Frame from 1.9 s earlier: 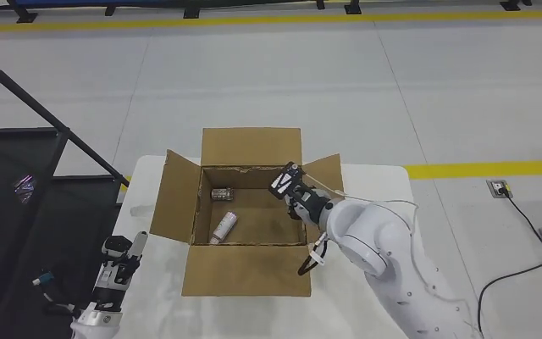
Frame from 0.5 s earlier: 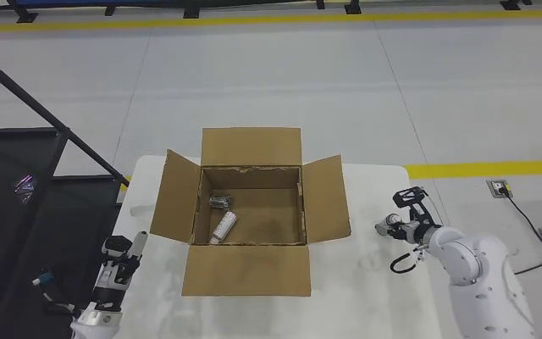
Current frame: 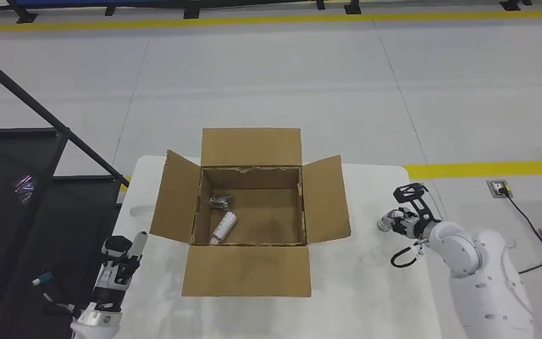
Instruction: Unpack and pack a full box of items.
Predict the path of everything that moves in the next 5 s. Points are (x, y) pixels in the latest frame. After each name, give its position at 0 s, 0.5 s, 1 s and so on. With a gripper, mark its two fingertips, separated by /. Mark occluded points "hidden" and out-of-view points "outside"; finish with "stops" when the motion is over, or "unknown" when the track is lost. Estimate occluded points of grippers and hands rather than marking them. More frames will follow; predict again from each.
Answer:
small spray can: (389, 222) (360, 181) (305, 197) (261, 210) hidden (263, 209) stops
robot's left gripper: (117, 239)/(144, 234) (117, 239)/(144, 234) (117, 239)/(144, 234) (100, 237)/(126, 226) (111, 232)/(138, 223) (154, 215)/(184, 217) (192, 213)/(226, 223) (211, 217)/(245, 226) (211, 217)/(246, 225) (206, 216)/(241, 224) (187, 213)/(220, 215)
robot's right gripper: (385, 218)/(395, 215) (357, 182)/(371, 174) (257, 201)/(267, 190) (254, 211)/(263, 202) (239, 218)/(269, 186) (242, 219)/(281, 178) (282, 212)/(328, 181) (344, 212)/(368, 198) (325, 219)/(340, 195) (269, 237)/(288, 205) (249, 237)/(271, 211)

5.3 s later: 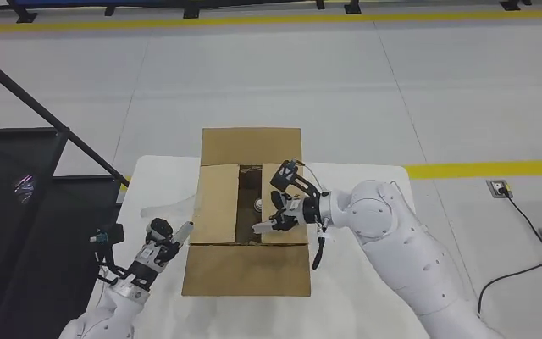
cardboard box: (250, 211) (250, 211) (250, 209) (249, 199) (249, 197) (249, 205) stops
robot's left gripper: (162, 222)/(192, 224) (180, 278)/(198, 291) (201, 281)/(203, 301) (203, 246)/(200, 255) (207, 236)/(212, 240) (204, 230)/(210, 226) (210, 222)/(220, 214) (213, 218)/(224, 208) (170, 215)/(174, 198) (175, 221)/(163, 193) (180, 203)/(159, 177)
robot's right gripper: (253, 232)/(274, 198) (264, 198)/(289, 174) (295, 148)/(317, 149) (292, 145)/(314, 149) (281, 144)/(301, 150) (296, 142)/(302, 143) (282, 167)/(285, 166) (282, 175)/(287, 187) (281, 187)/(284, 199) stops

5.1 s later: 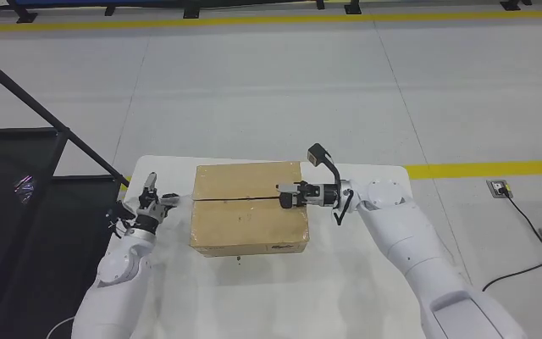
clear tape strip: (164, 203) (185, 193) (206, 183) (227, 173) (236, 181) (245, 190) stops
robot's left gripper: (174, 197)/(152, 173) (154, 176)/(141, 165) (177, 169)/(178, 163) (202, 170)/(210, 165) (207, 171)/(215, 164) (209, 172)/(217, 164) (210, 171)/(218, 164) (209, 171)/(216, 164) (208, 172)/(214, 164) (188, 167)/(187, 161) (164, 180)/(143, 173)
robot's right gripper: (278, 186)/(281, 198) (281, 183)/(283, 195) (290, 183)/(289, 196) (288, 184)/(292, 182) (280, 177)/(281, 179) (288, 172)/(293, 178) (299, 186)/(299, 193) (285, 187)/(292, 199) (282, 188)/(287, 194) (284, 188)/(284, 188) (285, 187)/(285, 187)

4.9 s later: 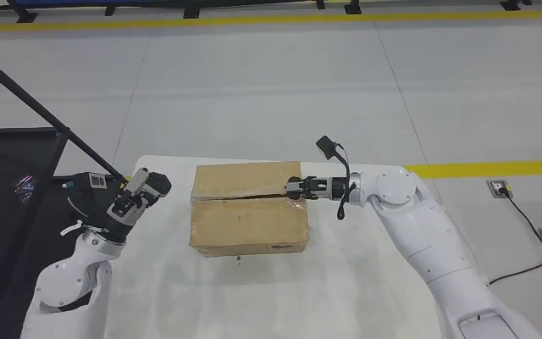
robot's left gripper: (165, 178)/(143, 171) (183, 187)/(173, 177) (189, 187)/(186, 176) (193, 187)/(191, 175) (188, 185)/(183, 176) (202, 188)/(203, 179) (204, 191)/(206, 183) (208, 191)/(209, 183) (219, 191)/(222, 183) (225, 192)/(229, 185) (230, 193)/(235, 187)
robot's right gripper: (284, 187)/(284, 187) (283, 189)/(283, 189) (276, 194)/(276, 194) (275, 195)/(275, 195) (278, 189)/(278, 189) (280, 188)/(281, 189) (278, 186)/(285, 189) (289, 168)/(298, 172) (255, 172)/(268, 171) (251, 174)/(254, 174) (254, 162)/(255, 162)

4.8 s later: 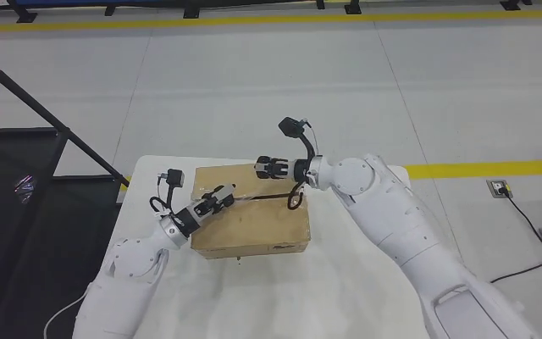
clear tape strip: (242, 196) (243, 196) (244, 197) (246, 197) (246, 199) (247, 200) (247, 200) (247, 200) (247, 202) (247, 202) (255, 202)
robot's left gripper: (228, 192)/(233, 185) (232, 193)/(237, 187) (238, 194)/(245, 188) (246, 194)/(254, 188) (260, 194)/(270, 187) (272, 194)/(285, 184) (286, 196)/(300, 186) (236, 165)/(234, 165) (157, 193)/(143, 189) (182, 209)/(174, 199) (198, 216)/(192, 207)
robot's right gripper: (254, 166)/(254, 166) (255, 172)/(255, 172) (264, 184)/(264, 184) (271, 183)/(271, 183) (291, 167)/(291, 167) (323, 178)/(323, 178) (334, 182)/(334, 182) (310, 179)/(310, 179) (271, 198)/(271, 198) (251, 203)/(251, 203) (236, 206)/(236, 206)

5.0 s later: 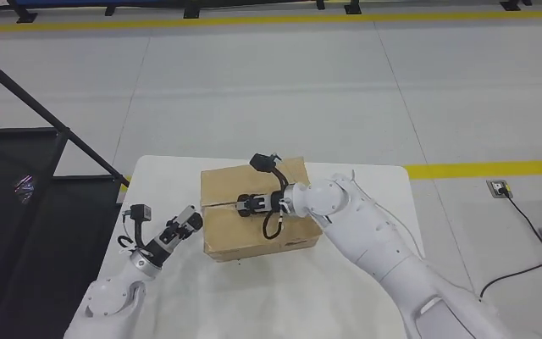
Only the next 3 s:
robot's left gripper: (198, 216)/(192, 207) (197, 217)/(189, 209) (174, 217)/(159, 209) (177, 216)/(163, 207) (178, 214)/(164, 205) (179, 210)/(165, 201) (177, 207)/(163, 198)
robot's right gripper: (236, 206)/(236, 206) (221, 209)/(221, 209) (211, 214)/(212, 214) (233, 200)/(233, 200) (255, 194)/(256, 194) (272, 190)/(272, 190) (293, 188)/(293, 188)

